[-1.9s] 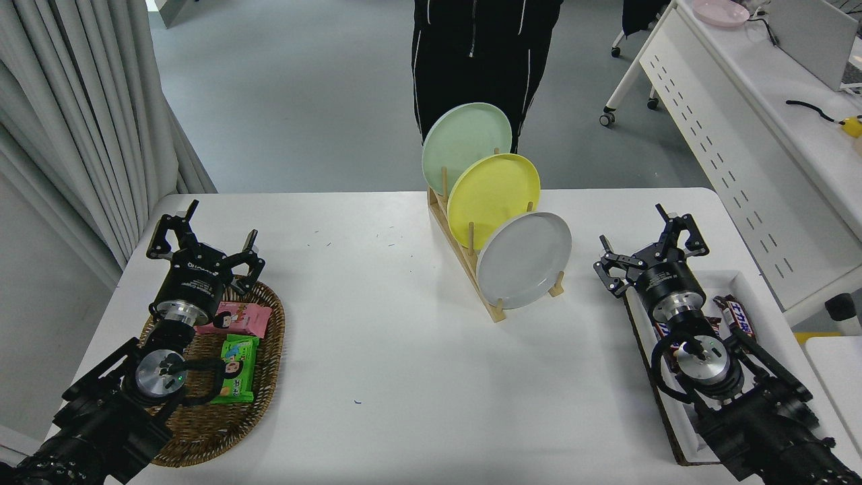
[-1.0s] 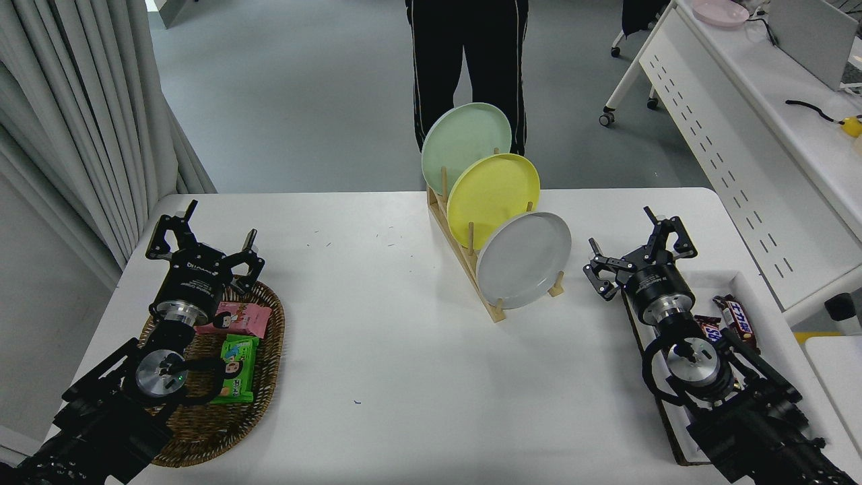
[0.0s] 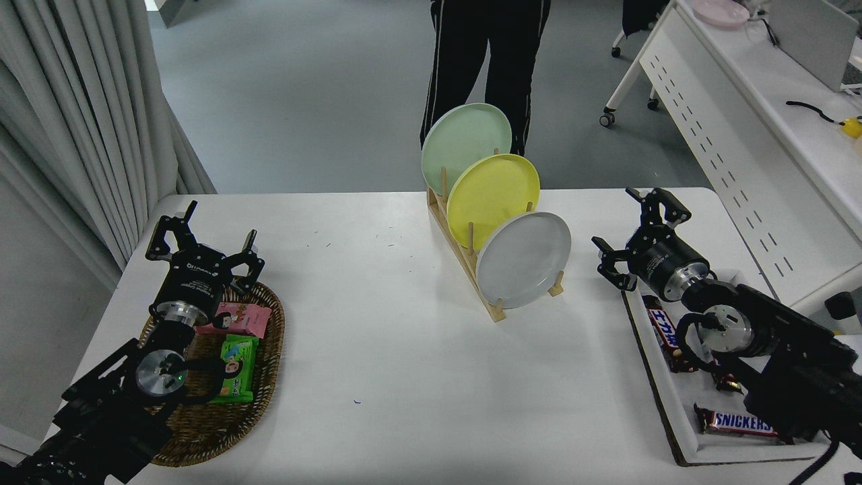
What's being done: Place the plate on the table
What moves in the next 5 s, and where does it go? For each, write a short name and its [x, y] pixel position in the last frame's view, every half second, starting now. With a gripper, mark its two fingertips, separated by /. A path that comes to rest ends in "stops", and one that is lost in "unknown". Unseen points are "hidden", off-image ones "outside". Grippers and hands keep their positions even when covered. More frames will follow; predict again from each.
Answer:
right gripper: [593, 238]/[628, 189] [579, 259]/[594, 204] [573, 259]/[575, 200] [568, 239]/[568, 178] [553, 240]/[550, 182] [533, 237]/[530, 188] [520, 224]/[519, 192] [519, 219]/[519, 198] [519, 217]/[519, 203] stops

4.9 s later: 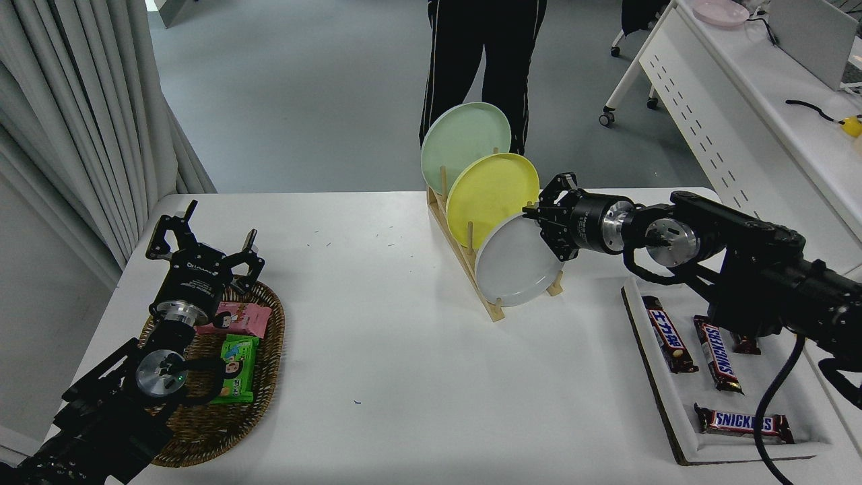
grey plate: [520, 259] [521, 260] [515, 252] [497, 233] [487, 256] [483, 309] [466, 354] [434, 386] [431, 410] [436, 417] [439, 418]
right gripper: [523, 216]/[523, 207] [524, 217]/[524, 209] [518, 207]/[518, 199] [512, 183]/[513, 175] [512, 204]/[514, 196] [516, 260]/[516, 254] [506, 312]/[503, 306] [477, 351]/[475, 346] [476, 377]/[473, 372] [479, 385]/[477, 380] [482, 386]/[479, 381]

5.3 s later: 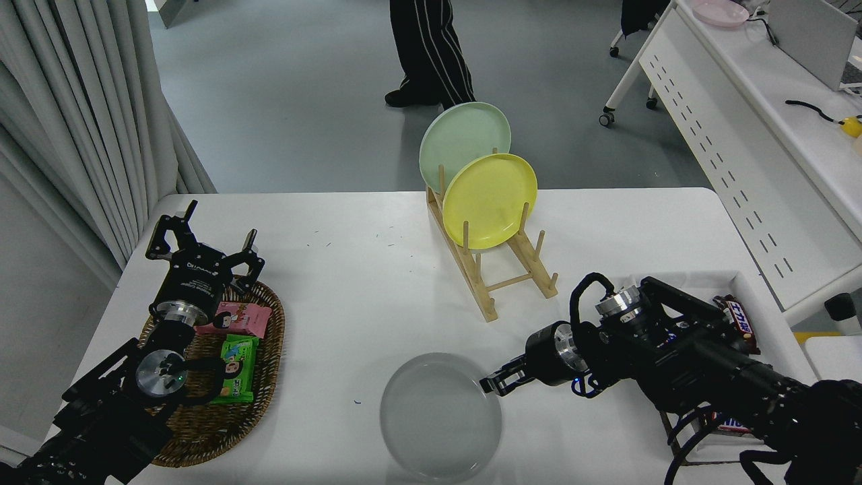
right gripper: [483, 387]/[481, 381] [472, 388]/[469, 381] [457, 385]/[453, 376] [417, 325]/[447, 278] [432, 256]/[465, 200] [491, 208]/[532, 154] [549, 206]/[594, 158] [589, 220]/[641, 183] [606, 231]/[660, 200] [610, 235]/[666, 206] [609, 237]/[665, 207]

